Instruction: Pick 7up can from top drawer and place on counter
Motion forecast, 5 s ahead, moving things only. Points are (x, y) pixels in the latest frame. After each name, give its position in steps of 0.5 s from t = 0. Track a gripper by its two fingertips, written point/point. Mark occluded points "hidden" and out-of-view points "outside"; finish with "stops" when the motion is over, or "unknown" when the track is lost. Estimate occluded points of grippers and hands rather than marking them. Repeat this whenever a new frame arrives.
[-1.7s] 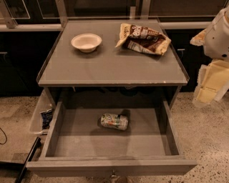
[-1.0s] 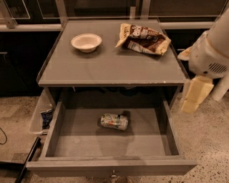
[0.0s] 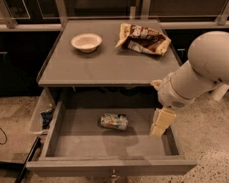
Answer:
robot gripper: (152, 137)/(151, 83) (145, 140)/(145, 90) (137, 144)/(139, 97) (132, 143)/(135, 98) (127, 142)/(130, 99) (121, 141)/(124, 101) (116, 139)/(118, 101) (112, 136)/(114, 103) (109, 131)/(111, 108) (108, 127)/(109, 111) (108, 125)/(110, 109)

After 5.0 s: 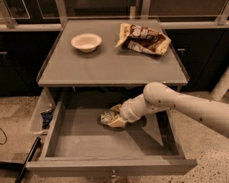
7up can: (114, 119) (116, 117) (119, 114) (125, 109) (133, 100) (129, 87) (125, 73) (121, 58) (122, 49) (124, 48) (126, 51)
robot gripper: (108, 125)/(110, 109) (110, 123)/(112, 107) (112, 122)/(114, 104) (118, 118)/(119, 99) (126, 110)/(127, 88) (122, 96)/(123, 74) (119, 82)/(119, 61) (116, 66)/(116, 47) (116, 56)/(118, 39) (118, 54)/(120, 38) (119, 56)/(121, 41)

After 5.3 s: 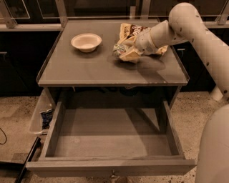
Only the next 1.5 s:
robot gripper: (120, 58)/(121, 43) (119, 60)/(121, 44) (121, 66)/(123, 42) (123, 71)/(125, 39)

